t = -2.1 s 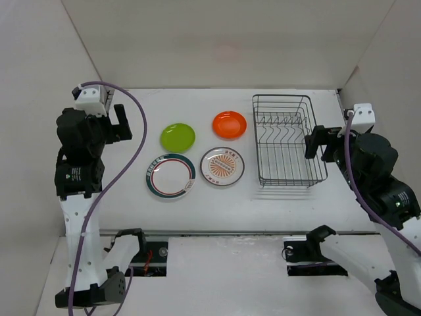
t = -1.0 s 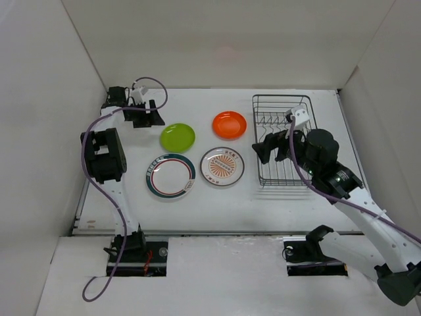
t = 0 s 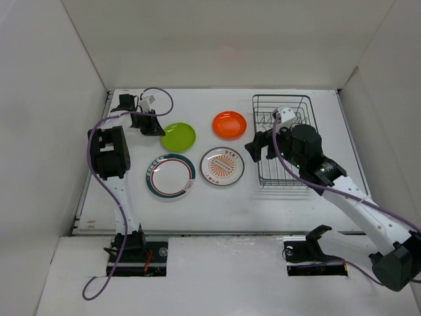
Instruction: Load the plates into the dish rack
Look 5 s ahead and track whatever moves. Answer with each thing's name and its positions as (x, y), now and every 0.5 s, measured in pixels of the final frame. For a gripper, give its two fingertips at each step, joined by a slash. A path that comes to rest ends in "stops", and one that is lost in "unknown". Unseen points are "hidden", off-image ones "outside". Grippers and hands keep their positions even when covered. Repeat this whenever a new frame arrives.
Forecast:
lime green plate: (178, 137) (187, 116) (199, 122) (235, 116) (279, 108) (275, 121) (267, 125) stops
robot's left gripper: (164, 134)/(165, 134) (172, 108)/(173, 108) (184, 113)/(184, 113) (180, 106)/(197, 110) (191, 112)/(209, 115) (194, 110)/(212, 112) (203, 116)/(220, 117) (211, 121)/(219, 121) (213, 121)/(216, 121) (213, 119)/(214, 119) (207, 100)/(208, 101)
robot's right gripper: (245, 145)/(265, 136) (218, 131)/(233, 121) (204, 123)/(210, 118) (255, 104)/(256, 104) (290, 114)/(292, 114) (284, 116)/(286, 116) (273, 114)/(297, 113) (284, 102)/(312, 103) (272, 115)/(299, 115) (262, 121)/(285, 118) (249, 116)/(265, 108)

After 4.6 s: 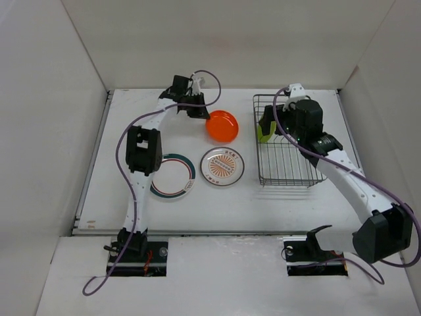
orange plate: (222, 126) (226, 125) (229, 125) (230, 125) (235, 122) (266, 113) (290, 111) (282, 120) (276, 125) stops
robot's left gripper: (209, 117)/(210, 117) (213, 103)/(214, 103) (217, 109)/(217, 110) (217, 110)/(218, 110) (219, 108)/(220, 108) (190, 107)/(210, 112) (153, 113)/(175, 116) (123, 140)/(146, 140) (129, 161)/(150, 160) (141, 173)/(155, 173) (151, 172)/(153, 172)
robot's right gripper: (260, 121)/(282, 117) (245, 118)/(261, 110) (248, 111)/(263, 105) (244, 115)/(258, 108) (241, 121)/(241, 121) (300, 96)/(301, 96) (301, 113)/(302, 113) (294, 115)/(295, 115) (282, 115)/(302, 116) (264, 105)/(288, 101) (250, 116)/(272, 110)

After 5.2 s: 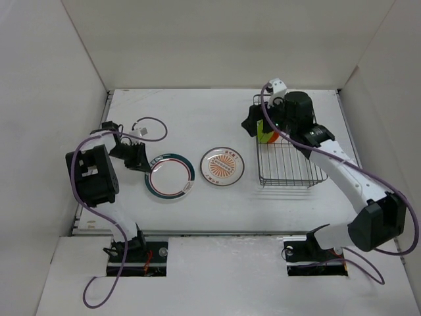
white plate with teal and red rim: (170, 176) (166, 156) (176, 154) (237, 114) (295, 106) (311, 111) (307, 115) (300, 120) stops
robot's left gripper: (149, 171)/(151, 170) (147, 144)/(147, 145) (159, 143)/(159, 144) (162, 127)/(174, 133) (182, 132)/(199, 137) (185, 142)/(202, 147) (186, 143)/(202, 147) (190, 147)/(205, 152) (195, 154)/(207, 158) (205, 163)/(206, 163) (204, 157)/(205, 157)
robot's right gripper: (242, 124)/(260, 115) (201, 146)/(208, 130) (191, 150)/(196, 135) (222, 131)/(223, 130) (322, 99)/(323, 99) (326, 111)/(328, 111) (320, 115)/(321, 115) (300, 115)/(322, 115) (315, 98)/(344, 100) (306, 107)/(333, 108) (269, 131)/(287, 124)

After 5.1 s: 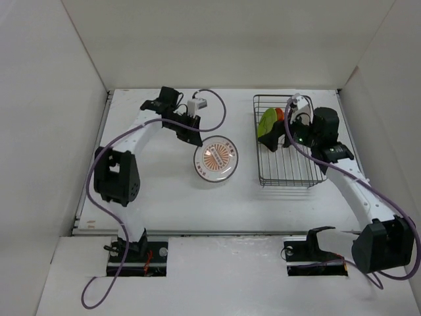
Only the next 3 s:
white plate with orange sunburst: (216, 159) (218, 157) (250, 122) (309, 103) (295, 117) (287, 122) (287, 123)
robot's left gripper: (202, 144)/(203, 145) (203, 138)/(203, 139) (195, 126)/(208, 139) (184, 124)/(203, 133) (183, 125)/(202, 134) (183, 126)/(201, 135) (151, 106)/(175, 111)
robot's right gripper: (258, 138)/(273, 128) (229, 150)/(236, 137) (262, 118)/(263, 117) (322, 101)/(323, 101) (303, 112)/(304, 112) (294, 110)/(300, 109) (301, 92)/(329, 92)

